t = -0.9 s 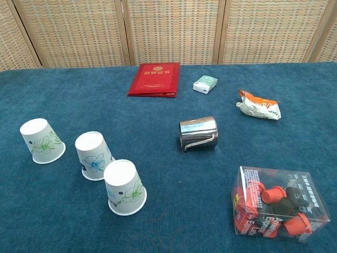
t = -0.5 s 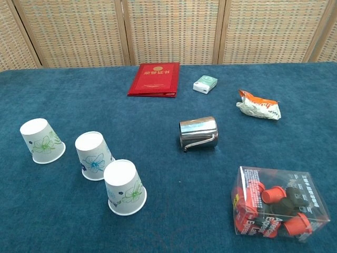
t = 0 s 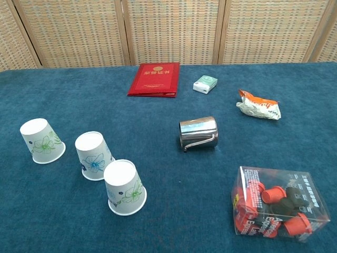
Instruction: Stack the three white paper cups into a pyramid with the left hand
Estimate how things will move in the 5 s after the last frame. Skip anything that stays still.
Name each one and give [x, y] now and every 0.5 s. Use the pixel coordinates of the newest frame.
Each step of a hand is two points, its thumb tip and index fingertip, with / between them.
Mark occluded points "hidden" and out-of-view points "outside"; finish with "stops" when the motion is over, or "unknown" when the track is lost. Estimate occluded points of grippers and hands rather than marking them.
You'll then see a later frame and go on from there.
white paper cup with blue flower: [95, 156] [95, 156] [96, 155] [97, 154] [88, 153] [77, 174] [78, 182] [83, 186] stops
left robot hand: outside [58, 153]/[96, 103] [75, 155]/[102, 119] [84, 156]/[101, 129] [75, 155]/[90, 129] [61, 177]/[81, 149] [62, 185]/[82, 157] [60, 194]/[104, 134] [19, 150]/[58, 88] [5, 152]/[34, 96] [28, 150]/[53, 106]

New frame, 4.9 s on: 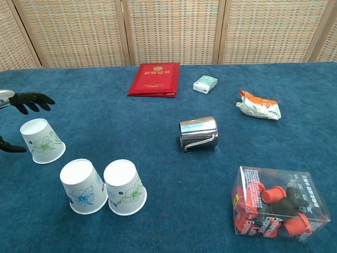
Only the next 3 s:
white paper cup with green flower: [43, 141] [42, 141] [46, 110] [68, 116] [88, 139] [94, 150] [96, 155]
left robot hand: [26, 150]/[54, 103] [34, 148]/[49, 119] [38, 117]/[48, 89] [56, 125]/[75, 91] [74, 148]/[98, 114] [82, 159]/[104, 126] [83, 167]/[121, 121]

